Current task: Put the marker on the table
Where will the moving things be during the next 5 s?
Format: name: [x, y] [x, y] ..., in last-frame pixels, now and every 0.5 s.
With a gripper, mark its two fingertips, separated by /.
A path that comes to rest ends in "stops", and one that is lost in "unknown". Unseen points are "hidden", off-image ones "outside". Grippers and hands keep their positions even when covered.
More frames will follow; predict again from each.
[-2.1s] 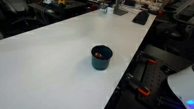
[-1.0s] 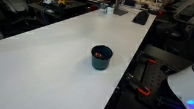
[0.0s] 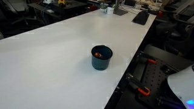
gripper: outside outside outside outside outside outside [136, 10]/[148, 3] [134, 20]/[147, 14] [132, 20]/[144, 14] [111, 23]/[117, 18] [102, 32]/[103, 32]

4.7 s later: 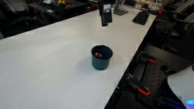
gripper: [104, 27]/[107, 24] [103, 36]/[103, 38] [105, 40]/[104, 42] [104, 42]/[103, 45] [104, 44]/[101, 47] [103, 44]/[101, 47] [101, 39]/[103, 42] [101, 40]/[108, 43] [103, 42]/[115, 42] stops

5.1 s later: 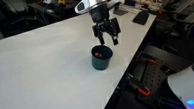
white marker with orange cap: [101, 58] [101, 60] [101, 62] stops
dark teal mug: [102, 58] [101, 61] [101, 62] stops
gripper: [103, 44]/[115, 45] [102, 52]/[115, 52] [101, 52]/[114, 53] [100, 51]/[113, 51] [100, 47]/[115, 46] [106, 52]/[123, 49] [107, 54]/[124, 51] [102, 56]/[119, 54] [99, 57]/[116, 56] [100, 59]/[116, 58] [99, 60]/[114, 60]

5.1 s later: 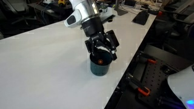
white marker with orange cap: [101, 62] [101, 62] [101, 62] [101, 62] [101, 62] [101, 62] [104, 62] [105, 62] [107, 62] stops
dark teal mug: [101, 62] [101, 62] [101, 62] [101, 62] [101, 62] [101, 62] [102, 62] [104, 62] [108, 62] stops
gripper: [99, 60]/[114, 60] [99, 60]/[114, 60] [99, 60]/[114, 60] [99, 60]/[114, 60] [99, 60]/[114, 60] [99, 60]/[114, 60] [101, 62]/[111, 61] [102, 61]/[107, 61] [101, 60]/[104, 60] stops

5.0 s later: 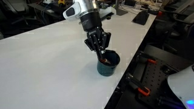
white marker with orange cap: [107, 62] [104, 61] [98, 52] [91, 42] [88, 38] [90, 40] [91, 43] [93, 44] [94, 46] [96, 47] [96, 48]
gripper: [101, 59]/[103, 59] [98, 57]/[101, 57] [91, 47]/[93, 47] [82, 33]/[84, 32] [79, 26]/[81, 26] [80, 28]/[82, 27] [84, 34]/[85, 34] [88, 43]/[89, 43] [89, 46]/[90, 46] stops

